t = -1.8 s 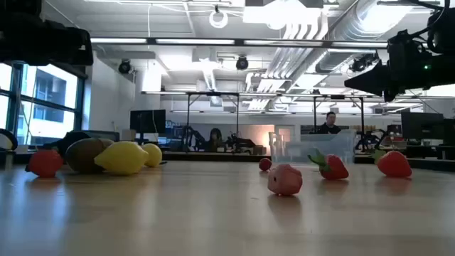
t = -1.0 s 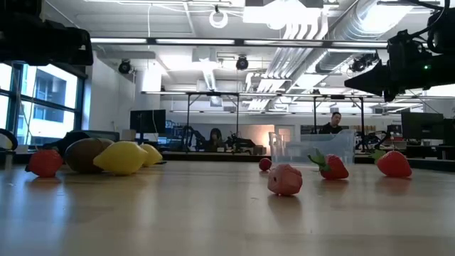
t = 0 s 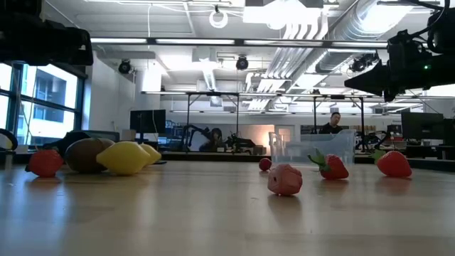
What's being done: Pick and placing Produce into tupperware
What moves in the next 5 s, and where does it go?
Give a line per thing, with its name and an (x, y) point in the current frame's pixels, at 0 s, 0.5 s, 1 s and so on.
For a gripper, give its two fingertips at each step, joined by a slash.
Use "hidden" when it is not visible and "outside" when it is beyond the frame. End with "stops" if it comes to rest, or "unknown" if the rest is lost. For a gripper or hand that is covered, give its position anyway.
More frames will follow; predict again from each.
clear plastic container: (312, 147) (312, 147) (312, 147) (312, 147) (312, 147) (312, 147) (312, 147) (312, 147) (300, 147) (288, 147) (269, 146)
robot's left gripper: (87, 41)/(86, 41) (87, 40)/(87, 40) outside outside outside (105, 11)/(105, 11) (124, 56)/(124, 56) (148, 83)/(148, 83) (148, 84)/(148, 84) (148, 84)/(148, 84) (143, 86)/(143, 86)
robot's right gripper: (344, 85)/(344, 86) (344, 85)/(344, 86) (343, 72)/(343, 72) (352, 40)/(351, 40) outside (317, 46)/(317, 47) (288, 90)/(288, 90) (287, 129)/(287, 129) (279, 143)/(279, 143) (254, 141)/(254, 141) (227, 138)/(227, 139)

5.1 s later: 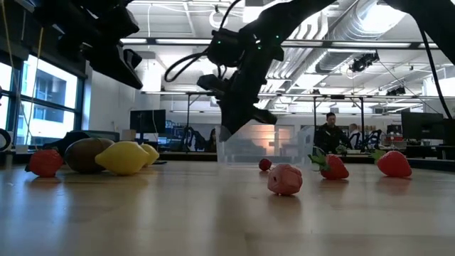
clear plastic container: (265, 146) (258, 146) (251, 146) (245, 146) (241, 146) (236, 146) stops
robot's left gripper: (141, 86)/(141, 86) (139, 76)/(139, 76) (140, 76)/(140, 76) (140, 76)/(140, 76) (140, 76)/(140, 76) (140, 76)/(140, 76) (140, 76)/(140, 76) (140, 76)/(140, 76) (140, 76)/(140, 76) (138, 75)/(138, 75) (134, 56)/(134, 56)
robot's right gripper: (222, 139)/(222, 139) (210, 135)/(210, 135) (198, 132)/(199, 133) (192, 135)/(192, 135) (218, 143)/(219, 144) (235, 151)/(235, 151) (234, 151)/(234, 151) (233, 150)/(233, 150) (224, 110)/(224, 110) (265, 34)/(265, 34) (347, 32)/(347, 32)

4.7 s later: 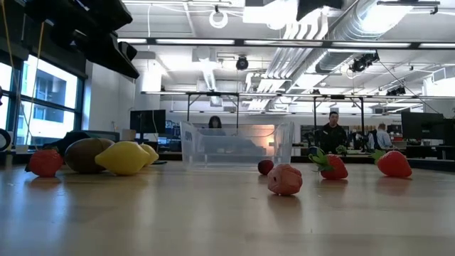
robot's left gripper: (138, 75)/(138, 75) (123, 48)/(123, 48) (115, 67)/(115, 67) (117, 71)/(117, 71) (116, 77)/(116, 77) (118, 74)/(115, 73) stops
robot's right gripper: (299, 22)/(299, 23) (375, 49)/(376, 49) (362, 56)/(362, 57) (359, 54)/(359, 55) (357, 53)/(358, 57) (354, 54)/(356, 59) (357, 56)/(359, 61) (378, 69)/(383, 75) (377, 78)/(391, 85) (377, 116)/(389, 117) (375, 148)/(391, 151)

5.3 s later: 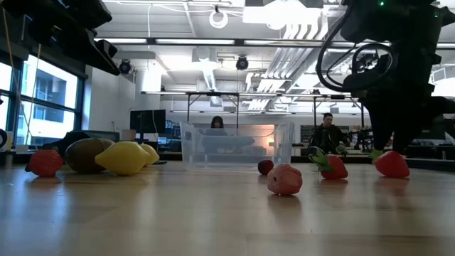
red strawberry: (391, 164) (390, 164) (390, 164) (390, 164) (390, 164) (364, 127) (309, 97) (246, 69) (229, 111) (226, 148) (225, 153)
robot's right gripper: (379, 150)/(395, 154) (378, 155)/(402, 158) (374, 171)/(398, 173) (374, 173)/(396, 174) (378, 174)/(394, 174) (359, 145)/(374, 149) (280, 3)/(288, 18) (232, 43)/(242, 51) (214, 134)/(228, 138) (215, 151)/(229, 153) (214, 157)/(232, 161)

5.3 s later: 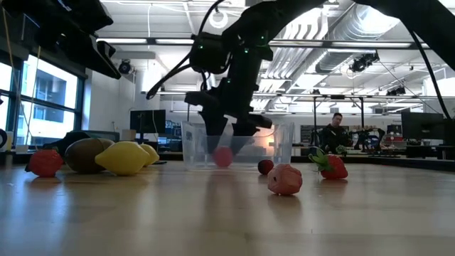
robot's right gripper: (211, 153)/(230, 157) (224, 96)/(242, 104) (290, 52)/(310, 60) (305, 64)/(310, 69) (363, 79)/(352, 92) (352, 134)/(336, 136) (349, 151)/(333, 152) (343, 172)/(327, 171) (336, 170)/(325, 170) (332, 170)/(324, 170) (330, 167)/(324, 169)

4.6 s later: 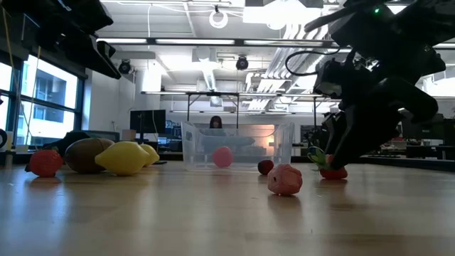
red strawberry with large leaves: (331, 166) (326, 158) (265, 54) (243, 41) (235, 91) (233, 128) (238, 139) (243, 148) (259, 159) stops
robot's right gripper: (333, 170)/(325, 171) (325, 159)/(319, 163) (263, 49)/(263, 59) (239, 39)/(249, 45) (223, 104)/(236, 106) (232, 129)/(246, 129) (231, 143)/(245, 144) (231, 143)/(246, 143) (226, 141)/(246, 141) (227, 74)/(246, 78) (259, 87)/(284, 92)

